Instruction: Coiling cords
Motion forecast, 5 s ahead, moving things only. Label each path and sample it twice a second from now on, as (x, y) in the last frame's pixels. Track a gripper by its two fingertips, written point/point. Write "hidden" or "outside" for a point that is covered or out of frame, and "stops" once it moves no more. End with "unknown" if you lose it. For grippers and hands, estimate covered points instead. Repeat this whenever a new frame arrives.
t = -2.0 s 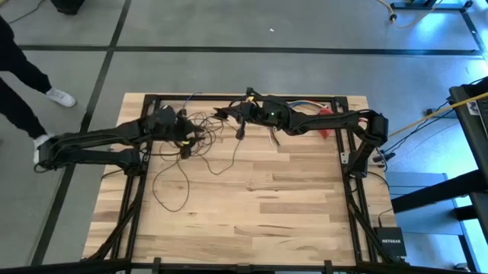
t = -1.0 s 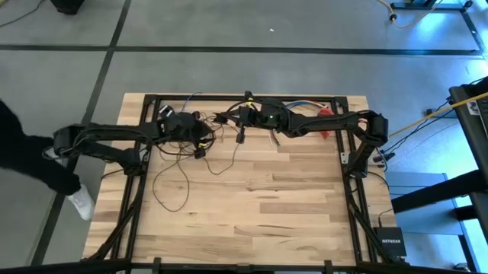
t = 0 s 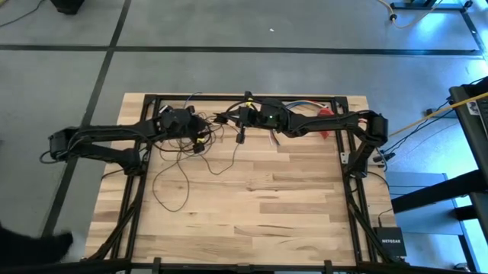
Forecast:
robot's left gripper: (211, 125)/(213, 131) (212, 128)/(212, 129) (209, 124)/(209, 124) (200, 112)/(200, 112) (201, 112)/(201, 113) (205, 114)/(205, 114) (214, 119)/(216, 123) (218, 127)/(220, 134) (224, 133)/(225, 139) (218, 131)/(219, 138) (203, 125)/(205, 134)

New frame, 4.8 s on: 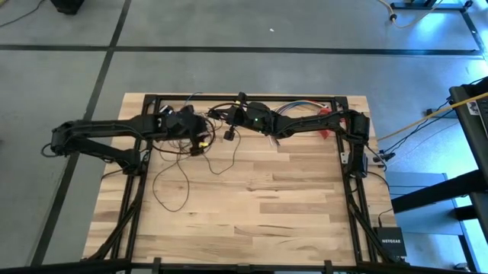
robot's left gripper: (208, 126)/(210, 135) (197, 120)/(200, 129) (196, 119)/(199, 128) (207, 128)/(209, 137) (207, 128)/(210, 136) (209, 130)/(209, 130) (207, 127)/(207, 127) (199, 112)/(199, 112) (196, 108)/(196, 108) (204, 125)/(204, 125) (206, 143)/(206, 143)
robot's right gripper: (217, 110)/(217, 110) (217, 110)/(217, 110) (217, 110)/(217, 110) (217, 110)/(217, 110) (217, 110)/(217, 110) (217, 111)/(217, 110) (216, 114)/(216, 114) (215, 117)/(215, 116) (213, 116)/(213, 115) (220, 125)/(220, 124) (236, 141)/(236, 141)

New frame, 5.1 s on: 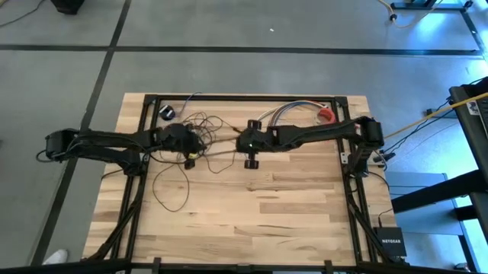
robot's left gripper: (207, 148)/(207, 148) (204, 150)/(204, 150) (186, 125)/(186, 125) (209, 136)/(209, 136) (231, 149)/(231, 149) (247, 159)/(247, 159) (240, 154)/(240, 154) (220, 152)/(220, 152) (236, 152)/(236, 159) (257, 167)/(256, 174) (258, 172)/(257, 176)
robot's right gripper: (240, 145)/(240, 145) (263, 167)/(263, 167) (263, 171)/(263, 171) (259, 168)/(259, 168) (271, 167)/(271, 166) (275, 167)/(276, 167) (278, 169)/(278, 169) (275, 169)/(275, 169) (272, 167)/(272, 167) (267, 165)/(267, 164) (260, 166)/(260, 166)

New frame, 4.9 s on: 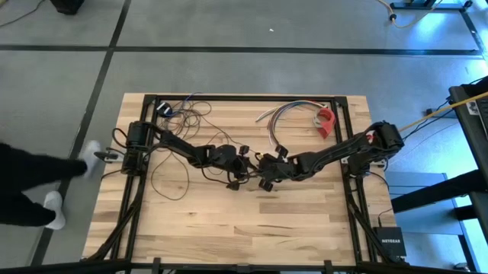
robot's left gripper: (259, 171)/(257, 177) (256, 173)/(256, 174) (256, 173)/(256, 173) (257, 173)/(257, 173) (258, 172)/(258, 173) (261, 169)/(261, 169) (262, 166)/(262, 166) (260, 162)/(259, 165) (247, 158)/(247, 164) (261, 151)/(262, 154) (263, 145)/(264, 149)
robot's right gripper: (261, 165)/(261, 165) (259, 166)/(259, 166) (263, 170)/(265, 165) (274, 166)/(277, 160) (270, 168)/(273, 163) (267, 165)/(269, 160) (267, 161)/(267, 160) (267, 153)/(267, 153) (269, 139)/(269, 139) (265, 138)/(265, 138) (264, 139)/(265, 139)

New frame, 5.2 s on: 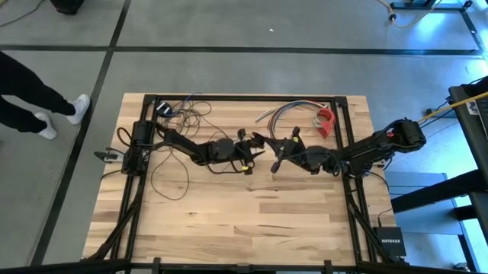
robot's left gripper: (264, 147)/(265, 151) (263, 145)/(263, 145) (255, 138)/(255, 139) (244, 130)/(244, 130) (245, 133)/(245, 133) (245, 133)/(245, 133) (245, 132)/(245, 132) (250, 138)/(251, 144) (255, 137)/(255, 144) (256, 138)/(256, 138) (246, 131)/(246, 132)
robot's right gripper: (264, 139)/(265, 138) (264, 140)/(264, 140) (264, 144)/(264, 143) (264, 152)/(264, 151) stops

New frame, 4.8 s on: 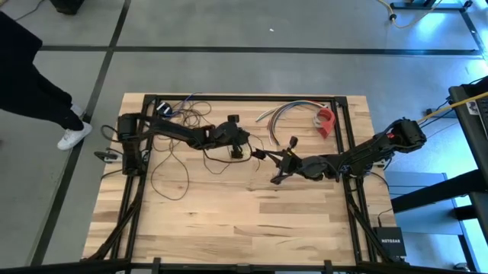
robot's left gripper: (250, 134)/(250, 134) (244, 131)/(244, 131) (244, 133)/(244, 133) (249, 139)/(249, 139) (250, 145)/(250, 146) (248, 142)/(248, 142) (247, 141)/(247, 141) (247, 139)/(247, 140) (252, 140)/(252, 140) (245, 135)/(245, 135) (239, 135)/(239, 135)
robot's right gripper: (265, 152)/(265, 152) (266, 148)/(266, 148) (267, 137)/(267, 137) (257, 133)/(257, 133) (250, 127)/(250, 127) (248, 125)/(248, 125) (249, 127)/(249, 127) (250, 128)/(251, 127) (250, 124)/(250, 124) (252, 130)/(252, 130) (261, 136)/(261, 136)

